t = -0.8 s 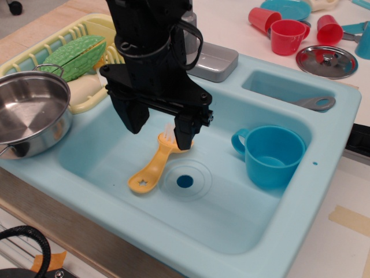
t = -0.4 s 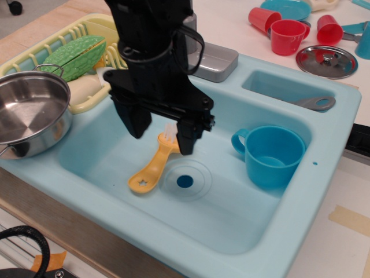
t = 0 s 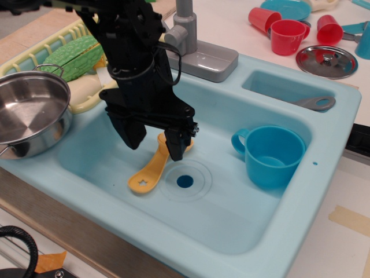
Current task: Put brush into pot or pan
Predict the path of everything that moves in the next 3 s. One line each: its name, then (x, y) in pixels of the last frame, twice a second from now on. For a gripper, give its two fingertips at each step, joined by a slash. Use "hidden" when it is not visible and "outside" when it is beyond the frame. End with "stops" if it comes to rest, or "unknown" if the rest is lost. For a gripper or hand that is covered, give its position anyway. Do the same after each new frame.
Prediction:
yellow dish brush: (161, 158) (163, 154) (159, 145) (149, 130) (119, 110) (64, 85) (31, 71)
black robot gripper: (134, 148)/(176, 159) (145, 154)/(172, 162) (146, 153)/(167, 158) (135, 142)/(160, 146) (103, 125)/(133, 128) (45, 101)/(78, 101) (13, 86)/(46, 86)

